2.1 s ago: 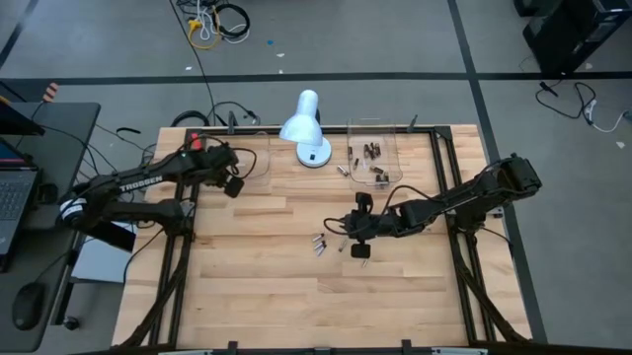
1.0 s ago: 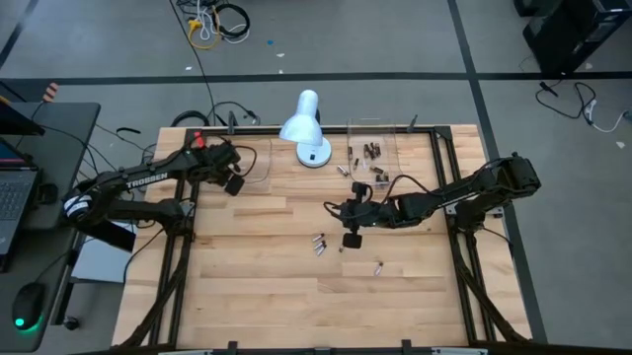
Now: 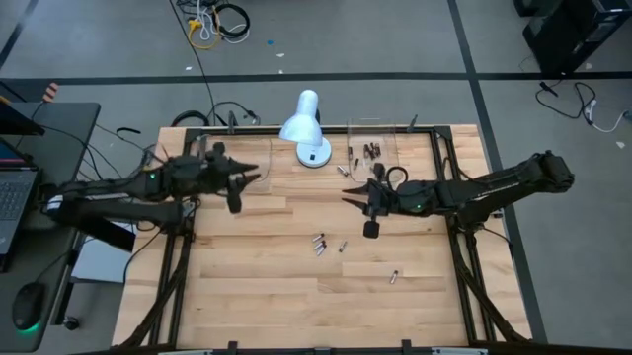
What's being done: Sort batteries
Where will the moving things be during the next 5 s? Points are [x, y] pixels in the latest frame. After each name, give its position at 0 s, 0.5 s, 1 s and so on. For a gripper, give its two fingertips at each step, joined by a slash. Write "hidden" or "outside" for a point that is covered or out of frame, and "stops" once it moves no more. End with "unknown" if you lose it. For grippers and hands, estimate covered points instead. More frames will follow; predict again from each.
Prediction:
silver battery with dark tip: [394, 277] [402, 282] [410, 286] [416, 289] hidden hidden hidden hidden hidden hidden hidden
robot's left gripper: [258, 166]/[260, 174] [265, 179]/[267, 187] [266, 197]/[266, 206] [263, 204]/[263, 212] [261, 210]/[261, 218] [262, 219]/[261, 227] [263, 217]/[263, 225] [265, 216]/[264, 224] stops
robot's right gripper: [342, 199]/[343, 193] [338, 203]/[339, 197] [361, 217]/[362, 213] [419, 273]/[420, 272] [440, 299]/[440, 299] [434, 302]/[434, 302] [421, 289]/[421, 289] [402, 273]/[402, 271] [400, 265]/[398, 255] [392, 258]/[391, 250] [381, 249]/[381, 248]

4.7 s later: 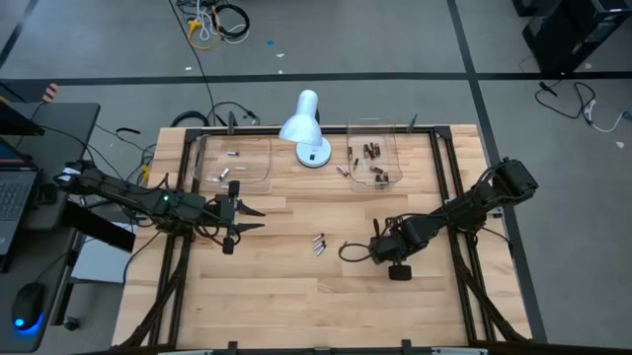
silver battery with dark tip: hidden hidden [305, 215] [303, 210] [304, 210] [304, 210] [297, 202] [287, 192] hidden hidden hidden
robot's left gripper: [265, 215]/[264, 224] [275, 214]/[275, 222] [292, 214]/[292, 223] [295, 205]/[296, 214] [305, 203]/[306, 212] [307, 205]/[307, 210] [304, 202]/[304, 203] [257, 165]/[258, 165] [233, 147]/[239, 151] [272, 191]/[271, 201] [283, 214]/[282, 223]
robot's right gripper: [390, 254]/[390, 251] [342, 234]/[342, 234] [309, 216]/[309, 216] [306, 211]/[306, 211] [306, 210]/[306, 210] [306, 210]/[306, 210] [307, 213]/[308, 208] [316, 213]/[318, 207] [315, 213]/[316, 207] [320, 213]/[321, 207] [344, 238]/[343, 232]

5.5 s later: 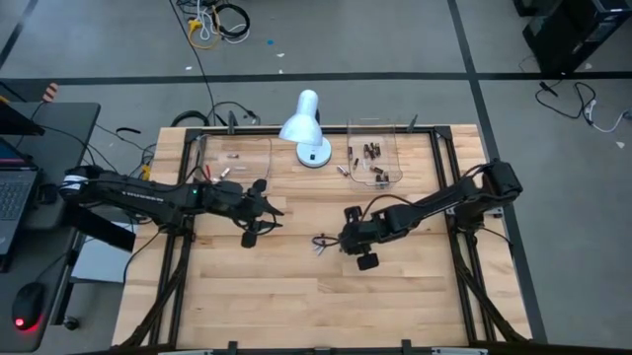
slim gray battery: [343, 247] hidden hidden [312, 229] [306, 214] [306, 214] [306, 212] [307, 211] [307, 209] [306, 208] hidden
robot's left gripper: [283, 215]/[282, 224] [285, 214]/[283, 223] [286, 212]/[285, 222] [293, 212]/[291, 222] [305, 212]/[303, 222] [305, 210]/[304, 220] [305, 207]/[305, 217] [305, 207]/[305, 215] [305, 206]/[305, 209] [298, 201]/[298, 202] [242, 157]/[243, 158]
robot's right gripper: [347, 247]/[344, 238] [348, 252]/[346, 245] [344, 249]/[344, 248] [321, 231]/[321, 231] [312, 215]/[312, 215] [312, 214]/[312, 214] [312, 213]/[312, 213] [311, 212]/[311, 212] [311, 212]/[311, 212] [314, 217]/[315, 211] [320, 214]/[321, 208]

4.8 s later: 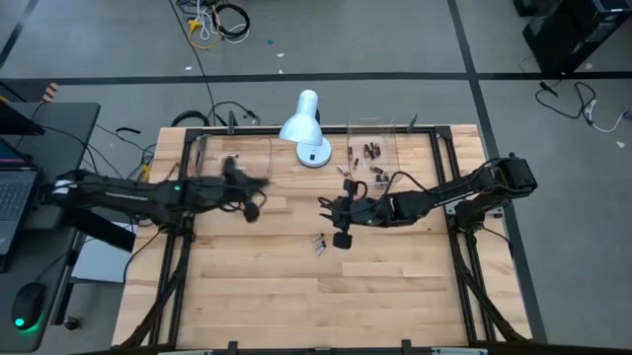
silver battery: [318, 238] [318, 238] [318, 238] [318, 238] [318, 238] [318, 238] hidden hidden [286, 244] [226, 279] [190, 301]
robot's left gripper: [269, 180]/[269, 181] [231, 155]/[234, 157] [239, 154]/[246, 159] [271, 195]/[272, 205] [276, 218]/[275, 228] [278, 225]/[276, 235] [280, 227]/[278, 237] [285, 231]/[283, 241] [292, 225]/[292, 235] [291, 225]/[290, 236] [269, 246]/[266, 255]
robot's right gripper: [320, 214]/[321, 208] [320, 214]/[321, 209] [320, 215]/[321, 209] [322, 229]/[322, 223] [323, 240]/[323, 233] [320, 239]/[321, 230] [320, 239]/[320, 232] [317, 235]/[317, 235] [302, 238]/[302, 238] [304, 236]/[304, 235] [308, 236]/[308, 236]

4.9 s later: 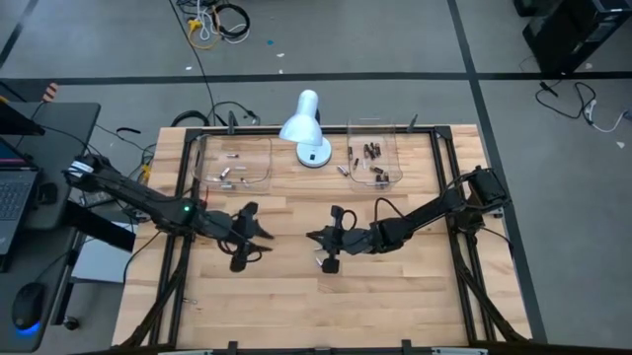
robot's left gripper: [274, 238]/[272, 248] [219, 278]/[220, 285] [196, 304]/[193, 313] [192, 302]/[189, 311] [210, 287]/[209, 297] [192, 237]/[196, 241] [202, 230]/[203, 231] [245, 221]/[246, 221] [219, 227]/[220, 227] [197, 235]/[198, 235] [185, 235]/[186, 235]
robot's right gripper: [307, 236]/[307, 236] [311, 243]/[311, 243] [311, 250]/[311, 250] stops

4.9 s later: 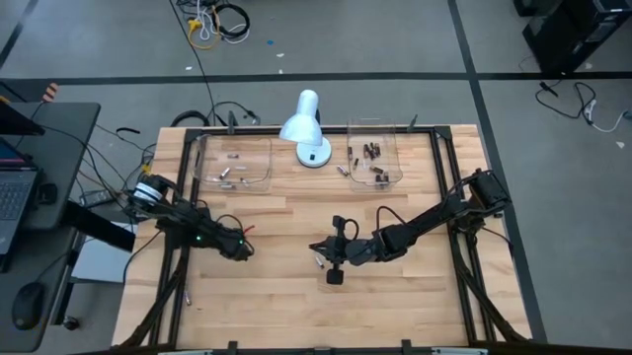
robot's left gripper: [180, 233]/[181, 232] [196, 235]/[197, 235] [194, 237]/[195, 237] [189, 234]/[190, 234] [188, 235]/[189, 235] [195, 235]/[196, 234] [192, 234]/[193, 234] [195, 234]/[196, 234] [202, 231]/[203, 231] [228, 227]/[229, 227] [202, 231]/[202, 231]

